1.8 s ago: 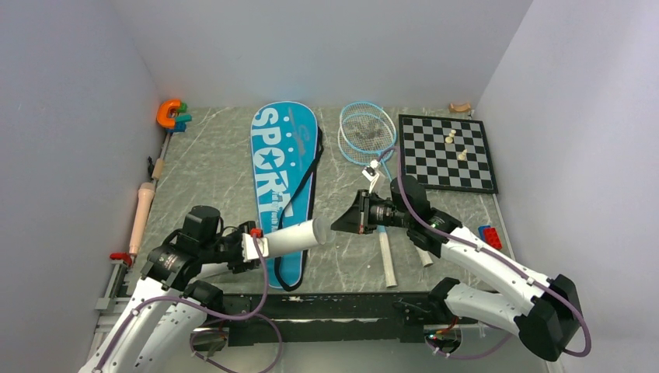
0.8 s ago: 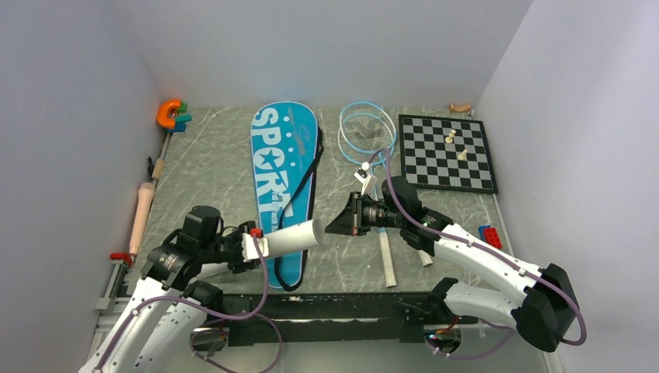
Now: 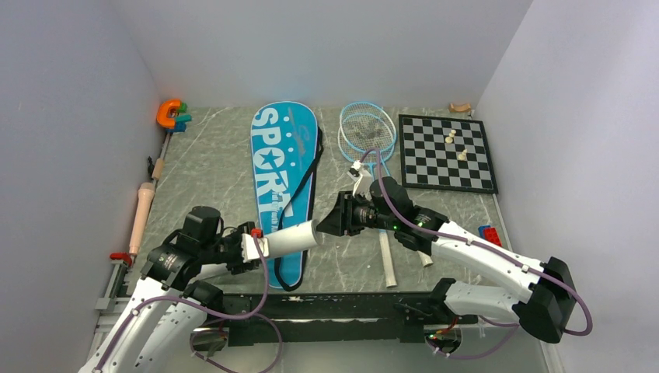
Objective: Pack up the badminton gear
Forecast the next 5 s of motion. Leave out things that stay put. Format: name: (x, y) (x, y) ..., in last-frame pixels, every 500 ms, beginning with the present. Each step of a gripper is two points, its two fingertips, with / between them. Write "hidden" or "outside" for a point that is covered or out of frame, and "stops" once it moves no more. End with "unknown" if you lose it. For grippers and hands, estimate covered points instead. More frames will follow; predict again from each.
white shuttlecock tube: (257, 249) (258, 249) (258, 249) (258, 248) (256, 247) (251, 238) (208, 209) stops
robot's left gripper: (261, 240)/(264, 261) (262, 240)/(265, 261) (261, 238)/(264, 259) (260, 238)/(263, 259) (262, 237)/(264, 259) (257, 225)/(262, 244) (209, 193)/(224, 201) (202, 192)/(219, 197) (195, 164)/(223, 176) (294, 185)/(311, 206) (305, 198)/(320, 213)
robot's right gripper: (317, 227)/(323, 226) (322, 227)/(324, 227) (317, 231)/(319, 230) (314, 234)/(315, 234) (316, 225)/(319, 224) (332, 192)/(345, 191) (350, 184)/(367, 185) (349, 199)/(365, 201) (345, 203)/(364, 206) (359, 195)/(377, 200) (361, 198)/(378, 203)

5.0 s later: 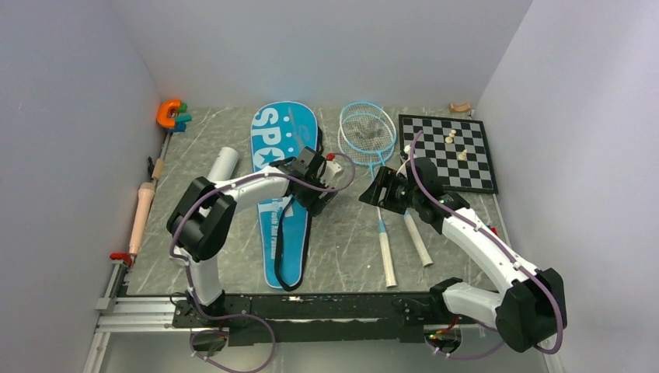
robot's left gripper: (304, 197)/(320, 213) (307, 203)/(314, 210) (311, 205)/(311, 205) (310, 204)/(310, 204) (302, 195)/(305, 199) (306, 204)/(312, 212) (310, 207)/(310, 207) (306, 203)/(306, 203) (302, 194)/(309, 202) (304, 206)/(311, 214) (306, 209)/(306, 209)

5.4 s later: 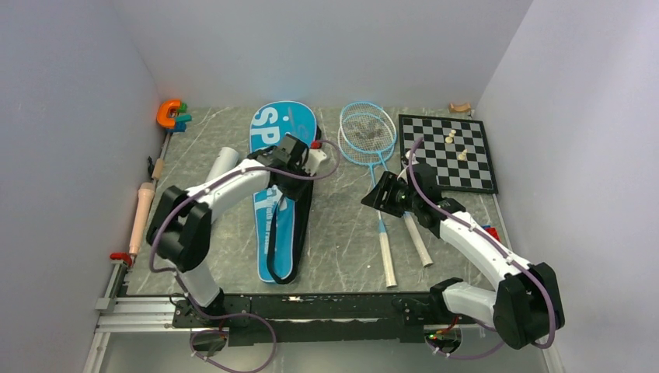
blue racket bag: (283, 185) (287, 190) (289, 194) (295, 194) (293, 199) (296, 200) (289, 201) (287, 197) (284, 195) stops
robot's left gripper: (299, 197)/(299, 197) (295, 192)/(295, 192) (288, 193)/(288, 193) (284, 197)/(291, 205) (288, 187)/(305, 209) (287, 192)/(296, 201) (287, 195)/(287, 195) (280, 193)/(280, 193) (276, 181)/(276, 181) (272, 183)/(272, 183) (270, 182)/(270, 182)
robot's right gripper: (363, 200)/(376, 205) (334, 177)/(349, 184) (299, 171)/(310, 179) (298, 167)/(300, 168) (295, 170)/(297, 171) (297, 167)/(299, 168) (294, 165)/(307, 171) (342, 141)/(359, 148) (382, 174)/(400, 180) (386, 187)/(402, 191) (389, 187)/(392, 187)

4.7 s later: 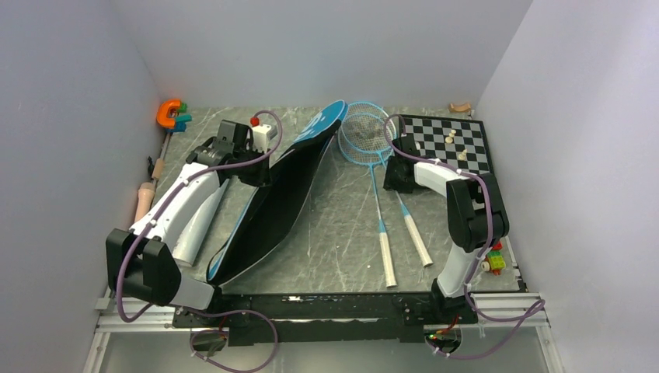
blue racket bag: (280, 195) (278, 194) (279, 189) (285, 183) (289, 182) (293, 186) (295, 193) stops
blue badminton racket: (390, 183) (387, 183) (382, 192) (380, 220) (363, 238) (341, 229) (324, 206) (316, 199) (310, 205) stops
robot's left gripper: (272, 183)/(272, 183) (269, 182)/(269, 182) (272, 183)/(272, 183) (282, 174)/(282, 174) (285, 174)/(285, 174) (293, 179)/(293, 179) (296, 184)/(296, 184) (298, 188)/(298, 188) (296, 191)/(296, 191) (288, 185)/(288, 185) (287, 184)/(287, 184)
robot's right gripper: (388, 188)/(399, 191) (386, 188)/(386, 188) (379, 178)/(379, 178) (384, 220)/(384, 220) (365, 245)/(365, 245) (335, 229)/(335, 229) (321, 198)/(321, 198) (311, 191)/(313, 191) (311, 181)/(325, 185) (366, 167)/(387, 175) (366, 188)/(379, 191)

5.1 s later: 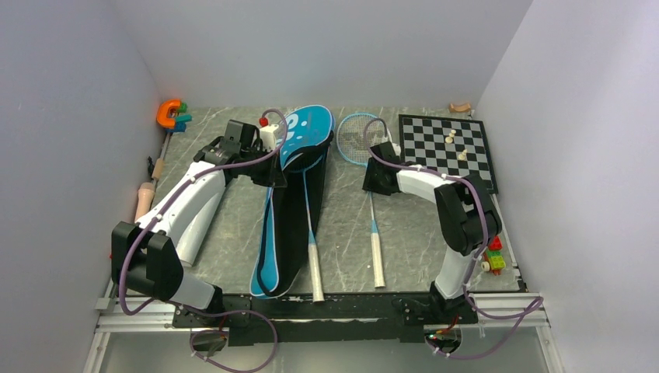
blue racket bag: (295, 197) (293, 196) (291, 196) (288, 197) (288, 199) (290, 203) (294, 205) (295, 208) (295, 209) (297, 211) (299, 214)
blue badminton racket: (308, 203) (307, 202) (305, 202) (304, 203) (304, 205) (307, 210) (309, 212) (309, 217) (309, 218) stops
blue badminton racket: (371, 199) (367, 202) (361, 215) (354, 245) (338, 250) (317, 225) (309, 212) (310, 216) (311, 217) stops
robot's left gripper: (286, 184)/(286, 184) (285, 185)/(285, 185) (284, 184)/(284, 184) (284, 184)/(284, 184) (285, 185)/(285, 185) (290, 189)/(290, 189) (296, 192)/(296, 192) (295, 193)/(295, 193) (296, 193)/(296, 193) (296, 193)/(296, 193) (292, 194)/(305, 203)
robot's right gripper: (365, 189)/(376, 191) (367, 192)/(368, 192) (369, 218)/(369, 218) (356, 246)/(357, 246) (325, 238)/(325, 238) (309, 211)/(309, 211) (304, 198)/(305, 198) (301, 199)/(316, 198) (318, 192)/(338, 195) (310, 201)/(321, 204) (319, 202)/(319, 202)

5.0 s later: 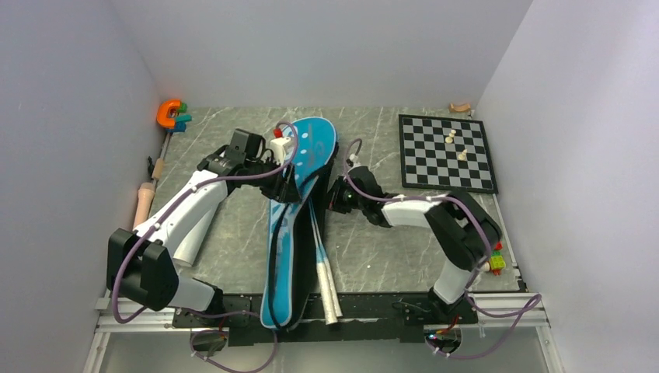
robot's left gripper: (293, 196)/(302, 201) (298, 189)/(313, 206) (297, 146)/(315, 162) (313, 153)/(325, 165) (319, 153)/(319, 153) (304, 144)/(317, 156) (297, 170)/(308, 189) (293, 156)/(308, 175) (286, 132)/(307, 146) (271, 136)/(296, 151) (273, 156)/(293, 176)

